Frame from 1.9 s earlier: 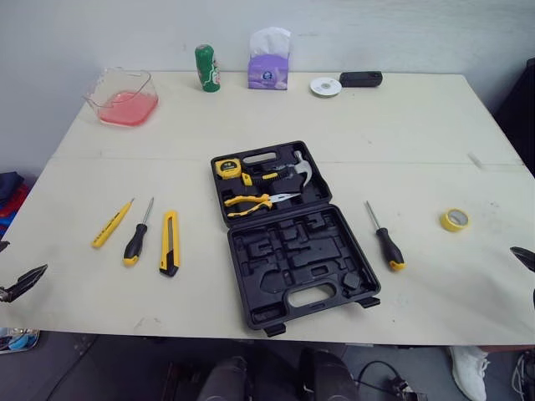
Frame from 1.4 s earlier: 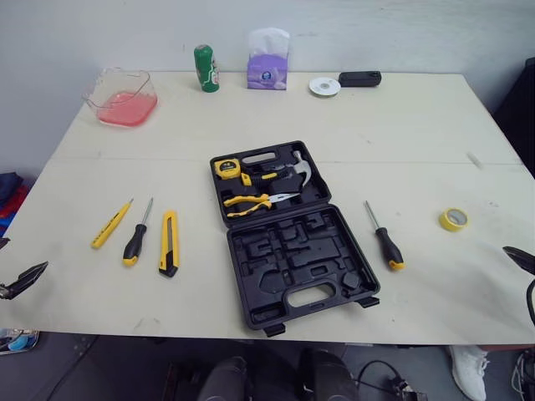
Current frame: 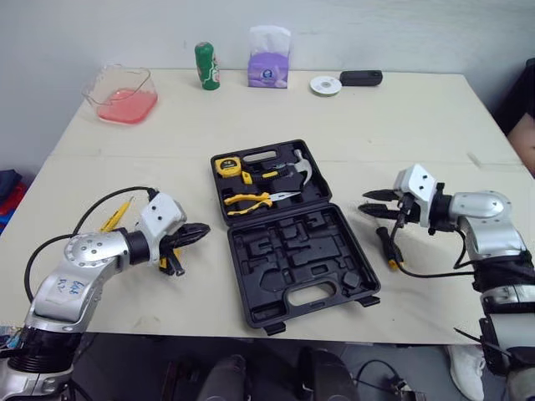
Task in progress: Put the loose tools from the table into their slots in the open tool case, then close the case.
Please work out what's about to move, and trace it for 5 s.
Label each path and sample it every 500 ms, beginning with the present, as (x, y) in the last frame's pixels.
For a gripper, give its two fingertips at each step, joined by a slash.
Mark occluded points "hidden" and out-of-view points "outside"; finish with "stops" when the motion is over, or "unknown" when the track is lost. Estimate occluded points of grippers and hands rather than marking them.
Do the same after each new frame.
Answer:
black plastic tool case: (289, 234) (290, 233) (290, 232) (290, 240) (290, 245) (290, 245) (291, 246) (286, 246) (283, 246) stops
left gripper: (210, 229)/(207, 226) (224, 228)/(222, 225) (231, 228)/(229, 224) (234, 226)/(232, 222) (236, 224)/(234, 221) (222, 221)/(221, 217) (119, 222)/(117, 218) outside outside outside outside
right gripper: (358, 208)/(362, 195) (339, 202)/(341, 196) (330, 202)/(332, 199) (337, 217)/(339, 214) (343, 226)/(344, 223) (356, 222)/(357, 218) (458, 231)/(460, 223) (524, 269)/(533, 249) (510, 262)/(533, 242) (480, 257)/(510, 231) (429, 253)/(449, 215)

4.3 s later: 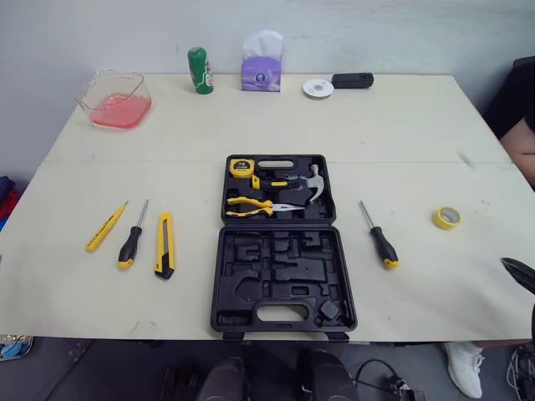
black and yellow screwdriver: (132, 239) (132, 239) (132, 238) (133, 232) (134, 217) (135, 203) (168, 201) (251, 219) (267, 227) (267, 233) (266, 235)
yellow voltage tester pen: (106, 228) (106, 227) (106, 227) (107, 226) (108, 225) (110, 224) (111, 224) hidden hidden (115, 221) hidden
left gripper: outside outside outside (141, 247)/(107, 241) (141, 234)/(115, 228) (141, 220)/(122, 215) (168, 218)/(158, 210) (236, 231)/(237, 216) (252, 238)/(254, 221) (255, 242)/(257, 227) (258, 240)/(258, 220)
right gripper: (501, 258)/(533, 238) (450, 255)/(474, 221) (398, 251)/(412, 205) (370, 251)/(378, 197) (375, 257)/(384, 203) (381, 263)/(389, 209) (389, 269)/(399, 216) (401, 275)/(413, 225) (402, 277)/(415, 227) stops

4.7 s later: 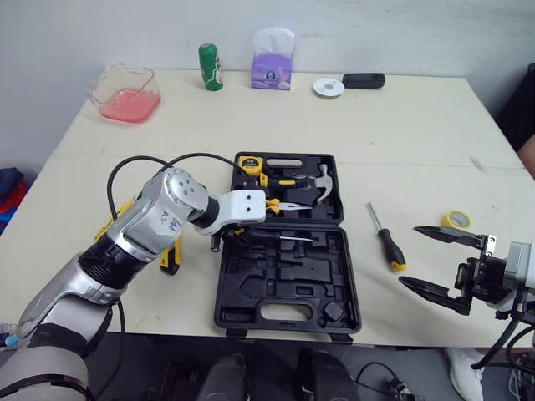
left gripper: (256, 244)/(257, 229) (260, 237)/(258, 214) (264, 229)/(259, 199) (270, 228)/(265, 206) (277, 231)/(276, 228) (280, 232)/(279, 229) (278, 236)/(277, 233) (249, 230)/(247, 227) (203, 216)/(202, 211) (213, 217)/(212, 213) (222, 219)/(221, 214)
right gripper: (399, 278)/(413, 228) (397, 278)/(412, 228) (396, 278)/(410, 227) (396, 277)/(410, 228) (396, 277)/(411, 228) (395, 280)/(411, 232) (393, 277)/(410, 231) (380, 262)/(392, 232) (361, 241)/(363, 236) (352, 236)/(354, 231) (343, 232)/(344, 227)

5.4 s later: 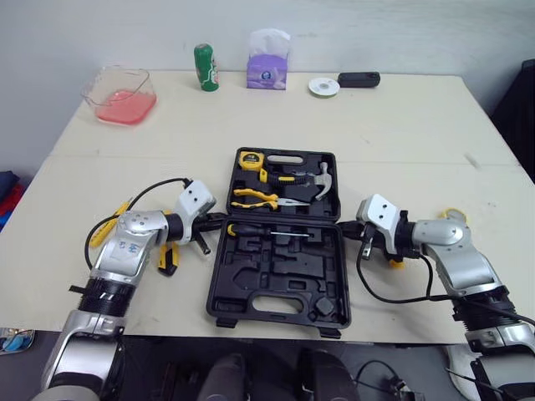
black and yellow screwdriver: (386, 241) (386, 241) (385, 241) (382, 239) (381, 239) (383, 240) (384, 240) (382, 239) (388, 208) (338, 227) (301, 245)
left gripper: (230, 220)/(229, 216) (144, 239)/(121, 223) outside outside (90, 254)/(55, 236) (207, 265)/(191, 222) (241, 277)/(232, 226) (243, 285)/(238, 233) (241, 273)/(232, 219) (214, 272)/(201, 225) (196, 274)/(180, 233)
right gripper: (335, 228)/(337, 224) (392, 241)/(410, 216) (455, 262)/(487, 233) (484, 279)/(520, 253) (446, 273)/(479, 249) (397, 261)/(429, 245) (373, 259)/(404, 243) (376, 258)/(394, 245) (388, 228)/(403, 215) (350, 241)/(356, 226) (319, 253)/(319, 237)

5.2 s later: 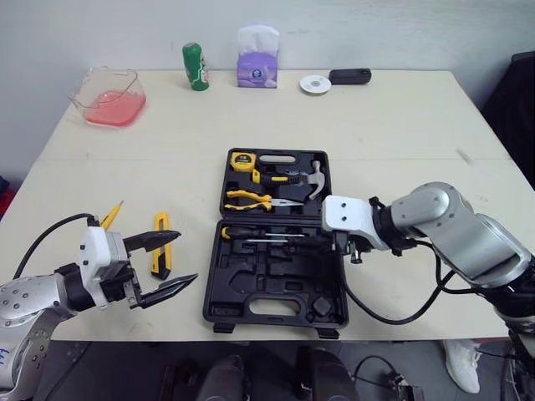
black and yellow screwdriver: (302, 241) (298, 246) (297, 248) (297, 249) (296, 249) (297, 249) (294, 248) (288, 249) (293, 249) (298, 249) (291, 248)
left gripper: (198, 275)/(181, 234) (199, 276)/(181, 235) (199, 274)/(181, 234) (198, 272)/(180, 232) (206, 270)/(190, 228) (208, 272)/(191, 231) (206, 277)/(190, 236) (207, 275)/(190, 236) (208, 264)/(189, 220) (100, 256)/(61, 236) outside
right gripper: (318, 250)/(318, 235) (311, 253)/(311, 238) (313, 249)/(317, 223) (318, 243)/(328, 203) (293, 236)/(294, 231) (284, 246)/(285, 242) (282, 246)/(283, 242) (277, 248)/(278, 244) (286, 246)/(287, 242) (431, 232)/(458, 201) outside

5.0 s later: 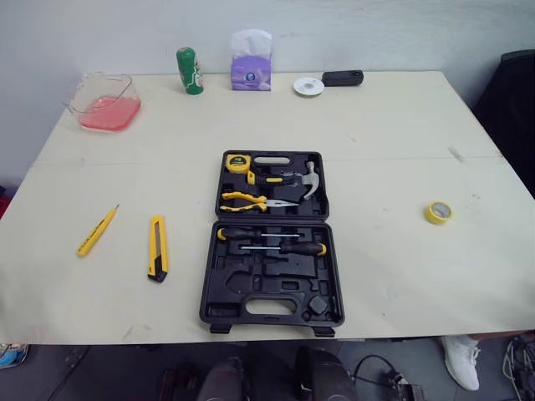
black plastic tool case: (273, 243) (273, 243) (274, 243) (277, 242) (278, 242) (281, 242) (282, 242) (282, 242) (282, 242) (283, 241) (286, 240)
black and yellow screwdriver: (251, 234) (251, 234) (252, 234) (255, 233) (257, 233) (260, 232) (261, 232) (261, 232) (261, 232) (262, 231) (265, 231)
black and yellow screwdriver: (291, 248) (291, 248) (292, 248) (295, 249) (298, 248) (299, 248) (300, 248) (300, 248) (300, 248) (302, 248) (304, 246)
yellow voltage tester pen: (97, 231) (97, 231) (99, 230) (102, 228) (106, 226) (113, 225) (129, 203) (209, 213) (257, 247) (262, 255) (265, 252)
left gripper: outside (43, 260)/(0, 251) (67, 254)/(28, 246) (109, 243)/(74, 237) (124, 233)/(93, 224) (123, 229)/(106, 223) (134, 210)/(124, 200) (204, 224)/(201, 208) (252, 256)/(252, 242) (258, 264)/(258, 251) (262, 263)/(261, 249)
right gripper: outside (436, 226)/(472, 206) (396, 231)/(424, 199) (331, 239)/(344, 188) (324, 252)/(335, 198) (328, 261)/(339, 208) (348, 257)/(360, 207) (368, 266)/(378, 217) (375, 282)/(382, 232) (375, 292)/(382, 242) (374, 292)/(382, 241)

